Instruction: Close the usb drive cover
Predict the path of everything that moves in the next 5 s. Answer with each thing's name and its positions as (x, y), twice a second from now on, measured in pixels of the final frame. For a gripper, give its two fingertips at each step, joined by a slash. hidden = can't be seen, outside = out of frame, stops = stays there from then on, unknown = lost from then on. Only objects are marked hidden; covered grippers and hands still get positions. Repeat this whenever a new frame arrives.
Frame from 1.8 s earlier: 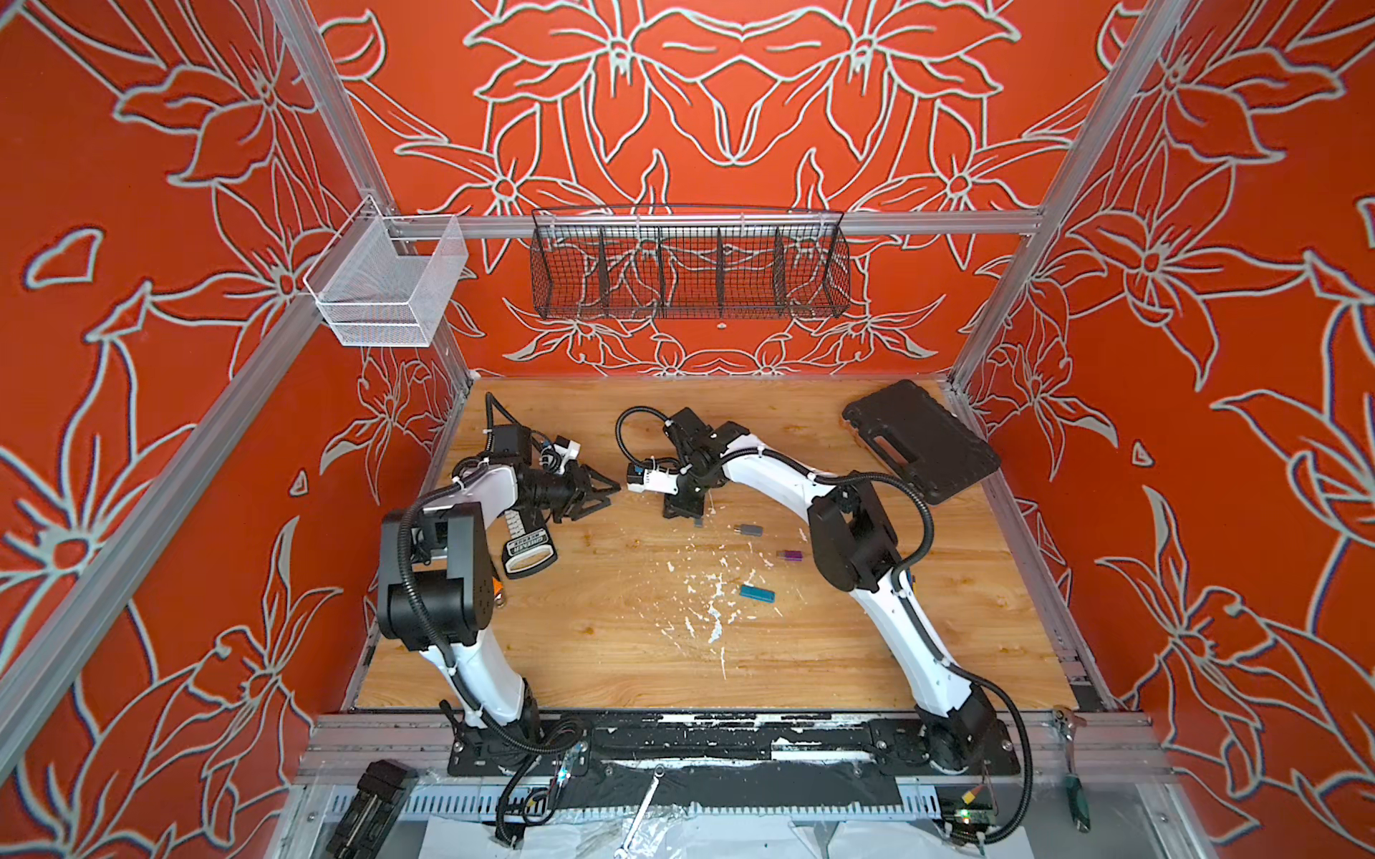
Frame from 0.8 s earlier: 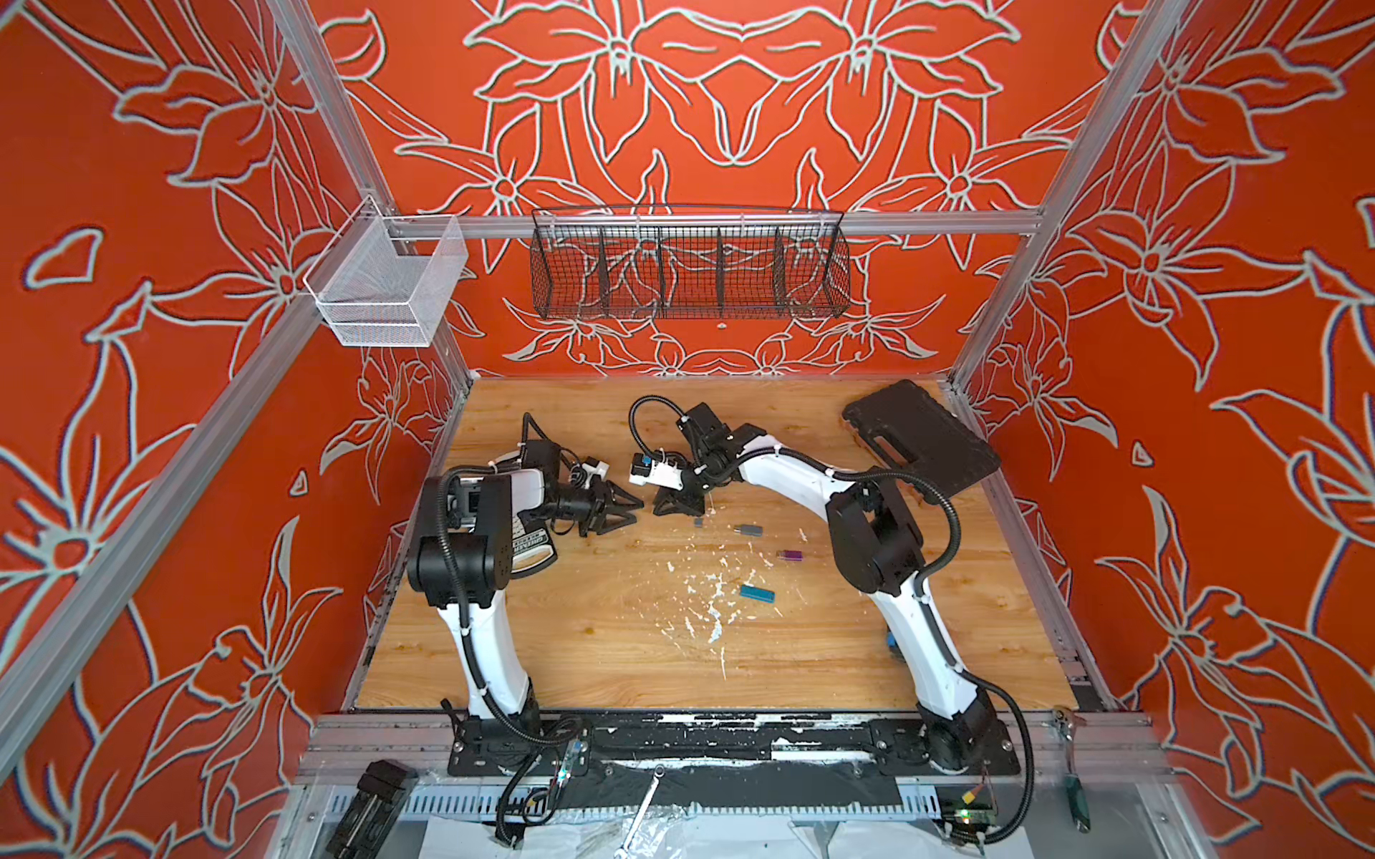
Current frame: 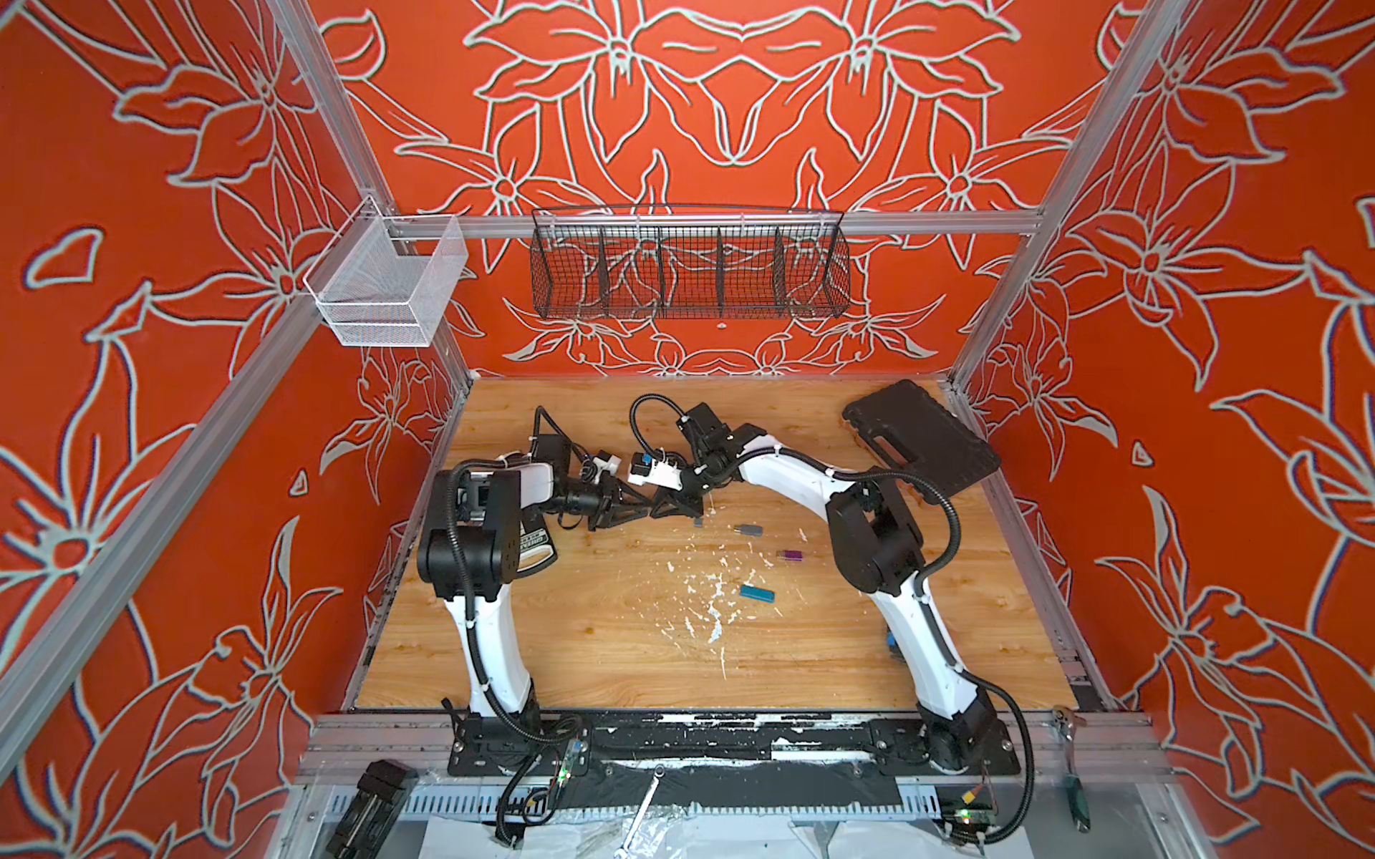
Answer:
purple usb drive: (791, 554) (791, 554) (791, 554) (791, 554) (791, 554) (791, 554) (791, 554) (791, 554) (787, 552) (742, 519) (712, 508)
left gripper: (655, 503)/(649, 515) (657, 503)/(652, 513) (659, 504)/(656, 510) (662, 507)/(660, 509) (662, 507)/(660, 509) (662, 500)/(660, 504) (662, 494)/(660, 498) (663, 494)/(661, 498) (667, 490)/(665, 495) (678, 490)/(676, 494) (685, 495)/(683, 500)
right gripper: (651, 515)/(653, 511) (652, 514)/(654, 509) (653, 512)/(655, 508) (653, 513)/(657, 505) (725, 521)/(731, 511) (770, 543)/(776, 532) (787, 562)/(792, 550) (788, 559)/(791, 550) (785, 557)/(787, 548) (741, 524)/(745, 515) (712, 514)/(716, 505)

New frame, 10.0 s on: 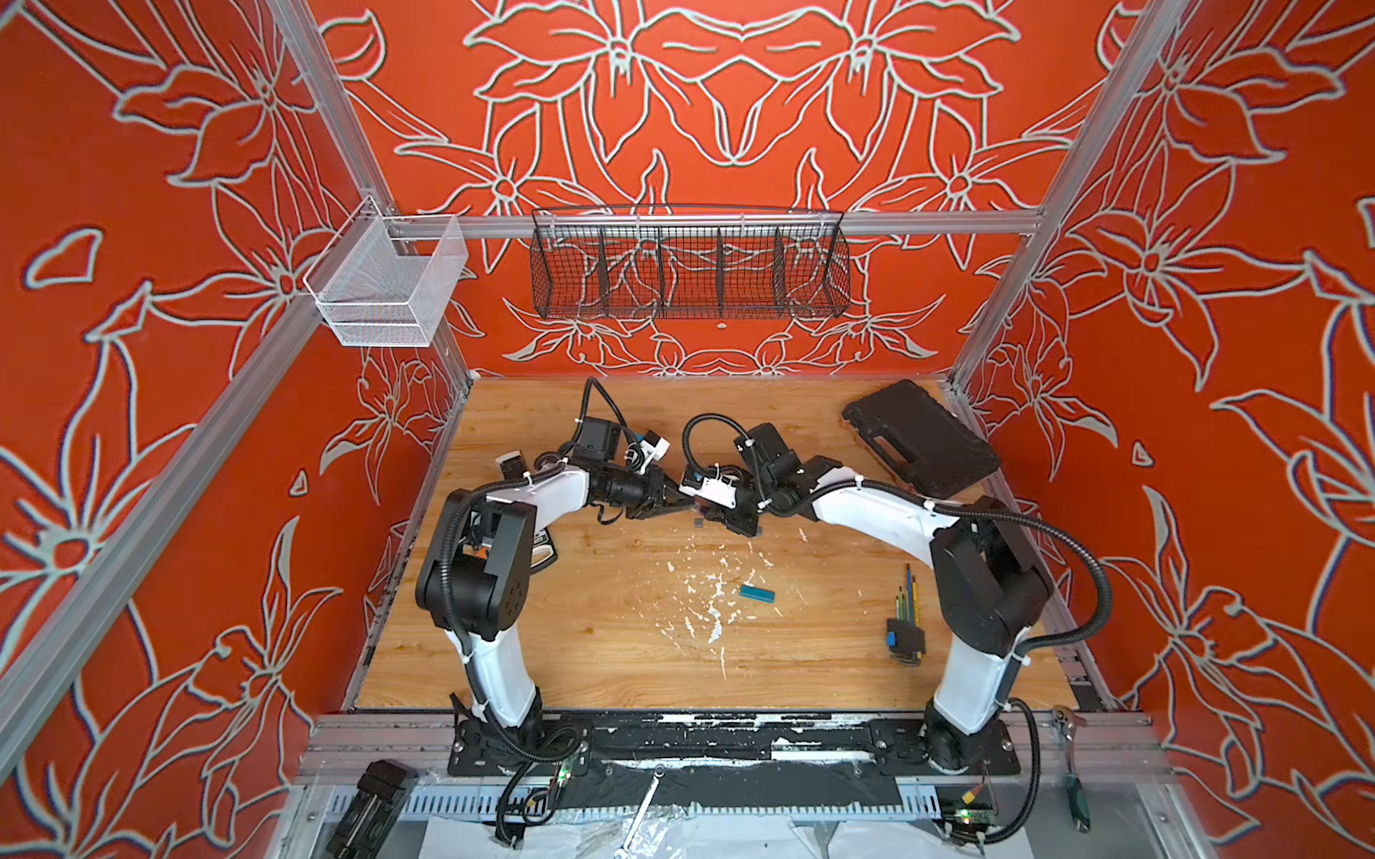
purple usb drive: (702, 509) (730, 550) (738, 562) stops
left gripper: (698, 500)/(692, 509) (666, 473)/(656, 485) (656, 468)/(645, 480) (643, 470)/(632, 483) (634, 470)/(622, 483) (630, 472)/(619, 485) (631, 474)/(619, 485) (632, 475)/(619, 485) (633, 476)/(620, 488) (640, 491)/(629, 505) (664, 494)/(655, 509)
right gripper: (702, 513)/(707, 507) (726, 552)/(731, 544) (734, 563)/(738, 552) (706, 522)/(714, 511) (697, 515)/(705, 504) (697, 524)/(703, 513) (696, 528)/(701, 517) (696, 527)/(700, 519) (696, 525)/(700, 520) (690, 518)/(694, 513) (678, 511)/(680, 505)

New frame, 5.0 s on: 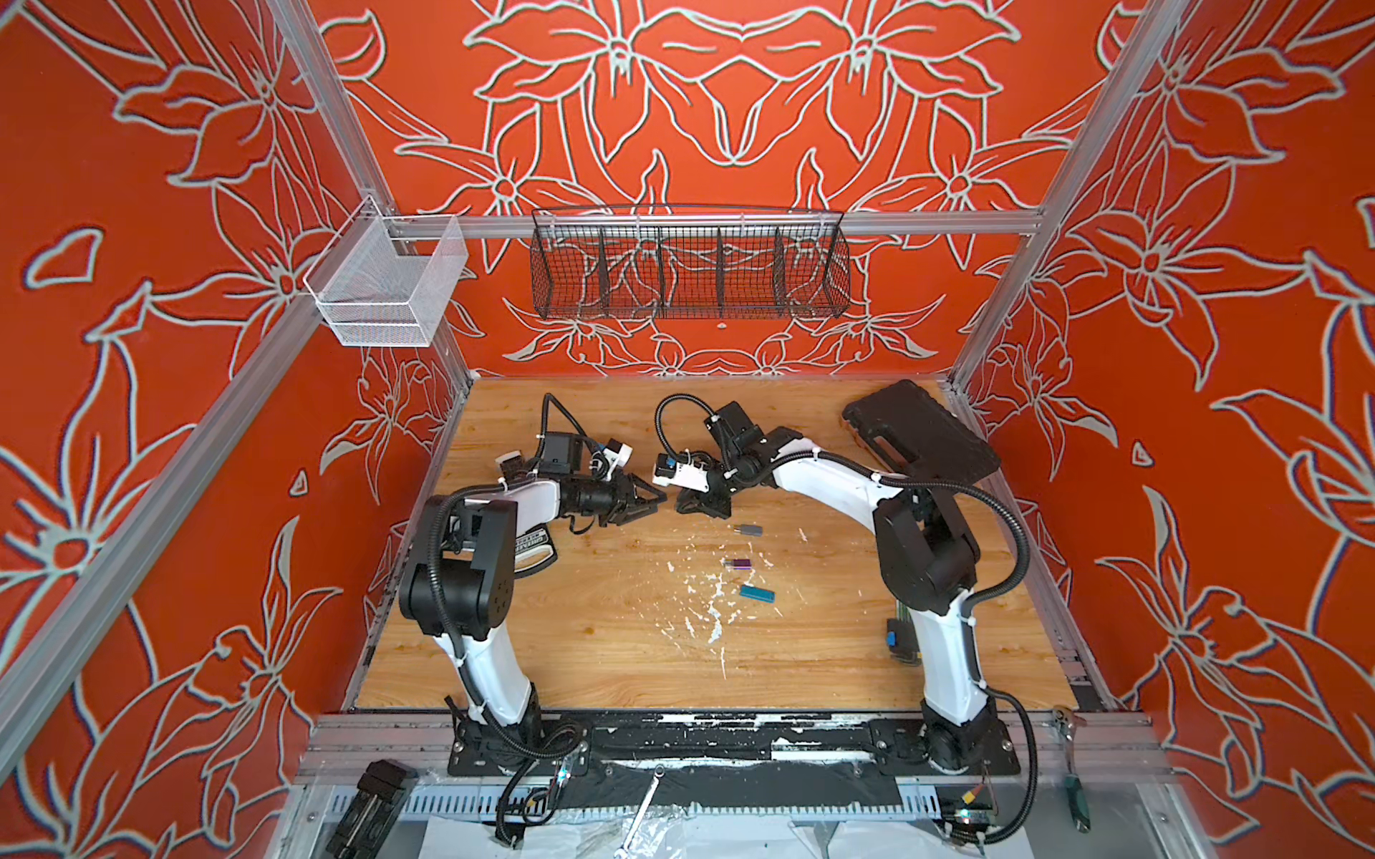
grey usb drive: (748, 528) (748, 528) (748, 528) (748, 528) (748, 528) (748, 528) (748, 528) (747, 528) (732, 521) (716, 513) (702, 507)
right gripper: (677, 511)/(679, 505) (675, 511)/(677, 505) (673, 510)/(675, 503) (673, 510)/(676, 503) (678, 511)/(684, 501) (732, 527)/(737, 515) (756, 538)/(760, 524) (751, 538)/(755, 526) (734, 530)/(739, 518) (718, 521)/(722, 511) (702, 513)/(707, 505)

